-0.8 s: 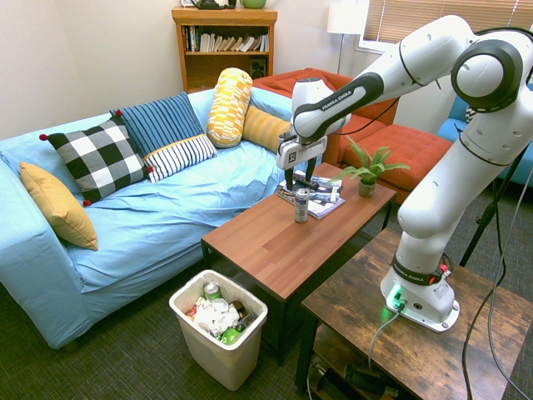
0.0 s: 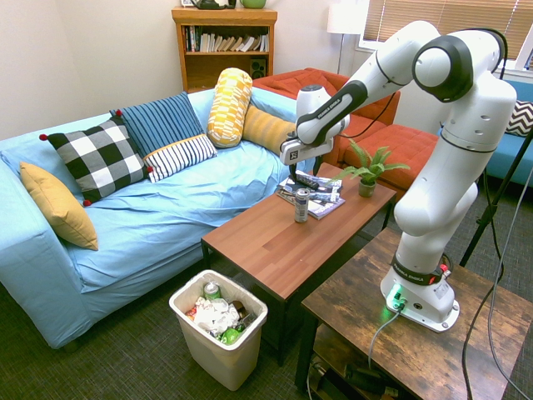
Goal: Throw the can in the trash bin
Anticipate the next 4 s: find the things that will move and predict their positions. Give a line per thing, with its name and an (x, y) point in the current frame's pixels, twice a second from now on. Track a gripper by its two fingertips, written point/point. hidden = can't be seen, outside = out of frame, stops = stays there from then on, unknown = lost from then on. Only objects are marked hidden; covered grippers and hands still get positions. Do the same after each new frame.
silver drink can: (301, 206) (301, 206) (301, 206) (301, 206) (301, 206) (300, 205) (291, 205) (250, 224) (209, 243)
robot gripper: (294, 182)/(314, 176) (292, 189)/(313, 183) (291, 196)/(311, 190) (291, 203)/(311, 197) (291, 209)/(309, 203) (292, 209)/(306, 203) (285, 208)/(297, 202) (244, 228)/(255, 220) (203, 248)/(214, 238)

